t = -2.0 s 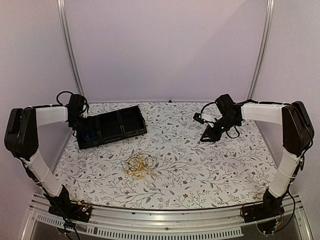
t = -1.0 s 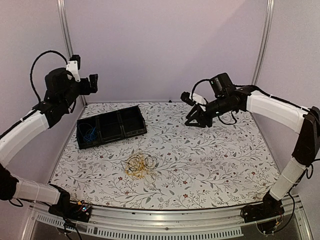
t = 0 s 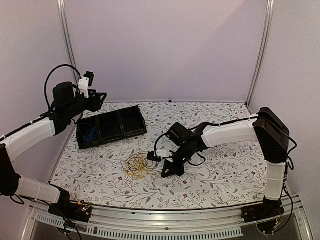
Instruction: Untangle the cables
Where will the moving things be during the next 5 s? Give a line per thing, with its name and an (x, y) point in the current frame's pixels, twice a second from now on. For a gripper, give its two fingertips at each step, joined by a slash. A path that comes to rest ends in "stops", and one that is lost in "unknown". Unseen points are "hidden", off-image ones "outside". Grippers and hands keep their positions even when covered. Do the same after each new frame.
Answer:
yellow cable: (138, 166) (138, 166) (152, 150) (187, 108) (210, 89) (203, 99) (200, 105) (212, 95) (209, 106) (198, 142) (192, 157)
yellow cable: (137, 166) (137, 166) (142, 166) (156, 167) (162, 166) (162, 166) (162, 166) (160, 166) (152, 167) stops
black cable: (146, 162) (146, 162) (151, 161) (164, 158) (171, 157) (171, 157) (170, 157) hidden (167, 158) (160, 159) (160, 160)
yellow cable: (137, 170) (137, 170) (141, 170) (154, 172) (160, 172) (161, 172) (161, 172) (158, 172) (150, 174) stops
black cable: (134, 164) (134, 164) (138, 165) (150, 166) (156, 166) (157, 166) (157, 166) (155, 165) (144, 168) stops
robot's left gripper: (96, 92)/(107, 95) (136, 136)/(146, 153) (144, 148)/(153, 159) (155, 148)/(156, 150) (149, 161)/(149, 161) (149, 138)/(157, 148) (188, 139)/(195, 150) (196, 146)/(199, 149) (177, 148)/(178, 148) (160, 132)/(160, 133) (160, 136)/(160, 136)
robot's right gripper: (163, 176)/(163, 176) (159, 145)/(159, 144) (163, 138)/(163, 138) (205, 47)/(205, 47) (228, 27)/(228, 27) (222, 36)/(222, 36) (218, 41)/(218, 41) (242, 4)/(242, 4) (242, 14)/(242, 14) (219, 102)/(219, 102) (206, 134)/(212, 124)

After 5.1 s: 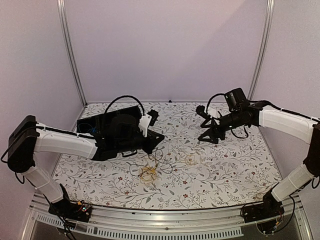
yellow cable: (150, 166) (150, 166) (152, 158) (155, 148) (158, 137) (149, 125) (176, 115) (183, 108) (179, 96) (182, 86) (183, 80)
black cable: (161, 160) (160, 160) (159, 160) (157, 161) (156, 161) (154, 160) (172, 148) (182, 139) (178, 139) (180, 140) (180, 139)
robot's left gripper: (163, 137)/(163, 137) (158, 137)/(158, 137) (153, 141)/(153, 141) (155, 139)/(155, 139) (147, 149)/(150, 149) (134, 148)/(142, 149) (118, 149)/(130, 152) (120, 134)/(132, 140) (148, 111)/(160, 121) (169, 146)/(176, 149) (164, 148)/(170, 150)
robot's right gripper: (199, 140)/(201, 127) (183, 162)/(182, 148) (169, 166)/(170, 154) (161, 159)/(161, 156) (165, 120)/(165, 120) (175, 99)/(175, 99) (191, 83)/(191, 83) (189, 86)/(189, 86) (180, 67)/(180, 67) (188, 42)/(188, 41) (189, 47)/(189, 47)

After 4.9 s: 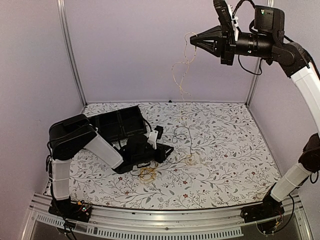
yellow cable: (184, 79) (181, 83) (179, 88) (178, 91) (177, 93) (176, 93) (176, 94) (176, 95) (178, 93) (198, 67) (186, 94)
black cable: (182, 140) (176, 136) (176, 144) (177, 154) (177, 155) (174, 152) (176, 153) (177, 150) (178, 149) (195, 129) (184, 157)
robot's left gripper: (170, 147)/(173, 149) (152, 141)/(162, 145) (155, 132)/(167, 142) (175, 141)/(180, 147) (180, 145)/(181, 147) (177, 138)/(178, 139) (171, 139)/(176, 143) (162, 144)/(169, 151) (174, 139)/(175, 140) (173, 148)/(173, 148) (168, 152)/(171, 154)
robot's right gripper: (191, 41)/(191, 40) (187, 54)/(187, 54) (186, 55)/(186, 55) (183, 61)/(183, 60) (182, 62)/(182, 62) (182, 64)/(182, 64) (181, 65)/(181, 65) (181, 66)/(181, 66) (181, 67)/(181, 66) (204, 25)/(204, 24) (187, 74)/(187, 74)

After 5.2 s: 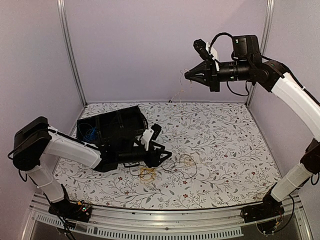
yellow cable: (182, 103) (180, 120) (176, 136) (171, 136) (163, 129) (139, 115) (110, 104) (101, 112) (101, 113) (106, 111) (102, 112)
robot's left gripper: (165, 148)/(171, 154) (141, 122)/(150, 132) (156, 89)/(162, 103) (162, 107)/(165, 116) (164, 108)/(164, 108) (123, 76)/(124, 76) (94, 78)/(95, 78) (88, 85)/(88, 85) (83, 89)/(83, 89) (88, 83)/(88, 83) (87, 83)/(87, 84)
robot's right gripper: (186, 76)/(186, 76) (178, 92)/(178, 92) (171, 112)/(171, 112) (170, 113)/(170, 113) (171, 116)/(169, 108) (212, 115)/(213, 103) (210, 136)/(213, 127) (210, 136)/(213, 126) (210, 136)/(213, 127) stops

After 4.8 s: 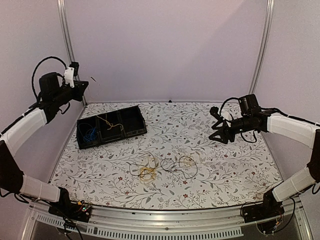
yellow cable: (102, 112) (100, 113) (98, 114) (96, 116) (96, 118) (103, 123) (109, 125) (113, 124) (112, 127) stops
robot's left gripper: (87, 83)/(87, 83) (83, 85)/(84, 85) (80, 86)/(81, 86) (82, 93)/(83, 93) (80, 93)/(80, 93) (98, 101)/(98, 101) (112, 108)/(112, 108) (116, 108)/(116, 108) (105, 113)/(105, 113) (109, 122)/(110, 122) (110, 122)/(111, 123)
robot's right gripper: (210, 138)/(213, 128) (210, 139)/(213, 129) (210, 139)/(213, 130) (210, 139)/(213, 130) (210, 139)/(213, 130) (210, 140)/(213, 131) (210, 142)/(213, 132) (210, 143)/(213, 134) stops

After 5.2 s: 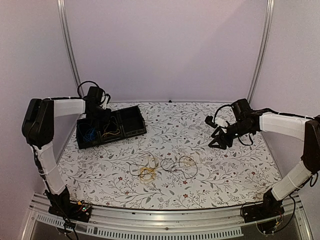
yellow cable: (190, 160) (190, 160) (190, 160) (190, 160) (190, 160) (190, 160) (190, 159) (189, 157) (187, 124) (187, 114) (187, 115)
black cable: (180, 166) (180, 166) (180, 166) (180, 166) (180, 166) (180, 166) (180, 166) (180, 165) (176, 153) (176, 155) (178, 162)
robot's left gripper: (104, 117)/(109, 118) (106, 112)/(115, 115) (150, 133)/(155, 140) (151, 133)/(156, 140) (163, 134)/(170, 141) (178, 154)/(186, 157) (180, 159)/(186, 160) (184, 159)/(185, 159) (184, 105)/(184, 106) (185, 97)/(185, 97) (186, 102)/(187, 102)
robot's right gripper: (209, 146)/(212, 137) (206, 151)/(208, 142) (197, 152)/(200, 145) (193, 162)/(195, 159) (194, 158)/(196, 154) (201, 151)/(204, 146) (202, 151)/(205, 145) (202, 151)/(205, 145) (200, 129)/(203, 118) (191, 118)/(192, 107) (186, 112)/(186, 109)

